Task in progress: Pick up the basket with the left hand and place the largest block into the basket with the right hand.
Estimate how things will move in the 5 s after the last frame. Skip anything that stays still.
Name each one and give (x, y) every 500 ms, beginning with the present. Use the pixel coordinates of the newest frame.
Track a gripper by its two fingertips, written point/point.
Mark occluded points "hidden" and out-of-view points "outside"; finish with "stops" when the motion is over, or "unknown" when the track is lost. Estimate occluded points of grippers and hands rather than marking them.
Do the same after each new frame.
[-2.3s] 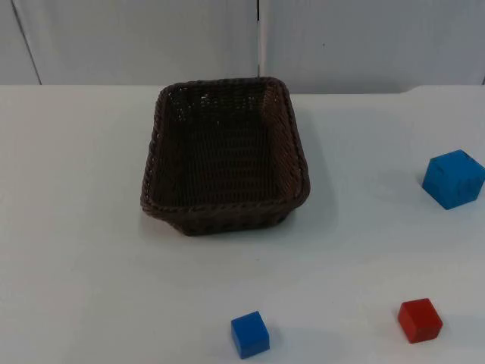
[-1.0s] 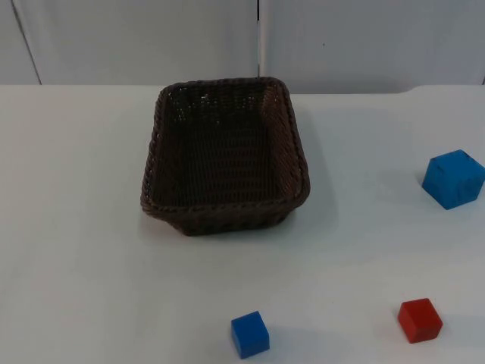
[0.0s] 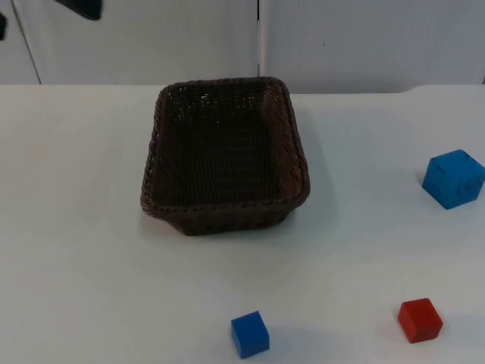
dark brown wicker basket: (225, 155) (225, 155) (225, 155) (225, 155) (225, 155) (225, 155) (225, 132) (218, 109) (201, 115) (190, 151) (184, 189)
left black gripper: (3, 32)/(97, 14) (78, 83)/(161, 70) (111, 105)/(185, 94) (126, 109)/(196, 102) (124, 157)/(188, 140) (144, 165)/(182, 160) (155, 140)/(179, 145) (146, 108)/(170, 116) (122, 110)/(149, 118) (103, 145)/(133, 153) (97, 185)/(128, 191)

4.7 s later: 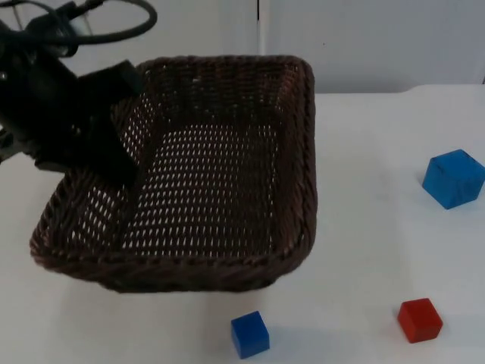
dark brown wicker basket: (188, 178) (182, 194) (182, 193) (185, 188) (185, 187) (185, 186) (185, 186) (184, 186) (184, 186) (180, 191) (180, 190)
large blue block: (454, 179) (454, 179) (454, 179) (454, 179) (454, 179) (454, 179) (454, 179) (454, 179) (454, 179) (455, 176) (462, 153)
left black gripper: (99, 174)/(130, 182) (96, 190)/(127, 196) (95, 190)/(127, 196) (98, 188)/(130, 194) (99, 187)/(131, 193) (99, 187)/(131, 192) (99, 187)/(131, 192) (99, 187)/(131, 192) (99, 187)/(131, 192) (95, 189)/(127, 196) (95, 188)/(126, 195)
right black gripper: outside outside outside outside outside outside outside (463, 132)/(483, 109) (420, 181)/(483, 155) (418, 189)/(478, 165) (440, 163)/(483, 143)

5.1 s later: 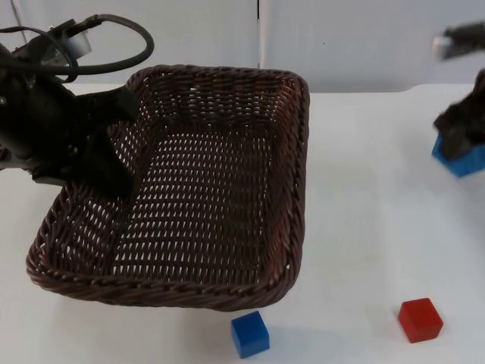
large blue block: (464, 147) hidden hidden hidden hidden hidden hidden (239, 47) (235, 91) (236, 135) (236, 144)
right black gripper: (446, 155)/(483, 137) outside outside outside outside outside outside (220, 64)/(258, 37) (216, 100)/(258, 71) (209, 114)/(269, 83) outside

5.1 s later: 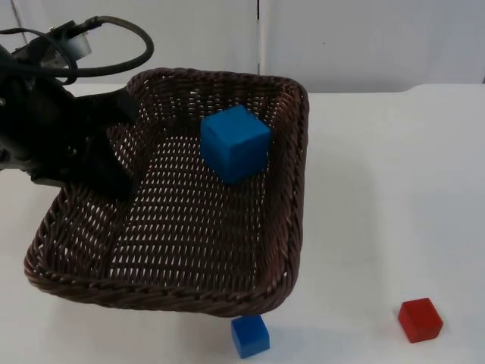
dark brown wicker basket: (178, 195) (178, 195) (178, 195) (184, 182) (238, 172) (298, 174) (311, 179) (313, 185) (314, 190) stops
large blue block: (236, 144) (236, 144) (236, 144) (236, 134) (279, 131) (332, 138) (345, 145) (349, 153) (352, 158) stops
left black gripper: (94, 190)/(125, 197) (94, 190)/(125, 197) (94, 190)/(125, 197) (101, 181)/(131, 187) (161, 170)/(185, 175) (224, 172)/(247, 177) (218, 158)/(256, 159) (194, 139)/(252, 135) (171, 123)/(246, 118) (140, 124)/(225, 125) (83, 130)/(181, 133)

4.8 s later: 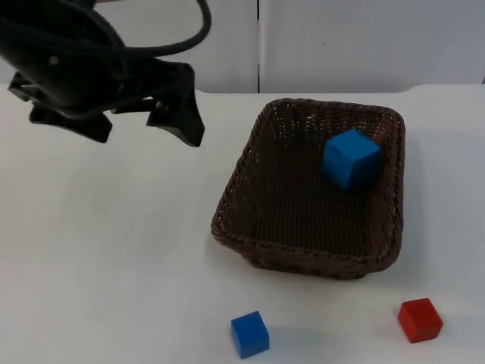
left black gripper: (105, 136)/(196, 140) (52, 121)/(158, 121) outside outside outside outside outside outside outside outside outside

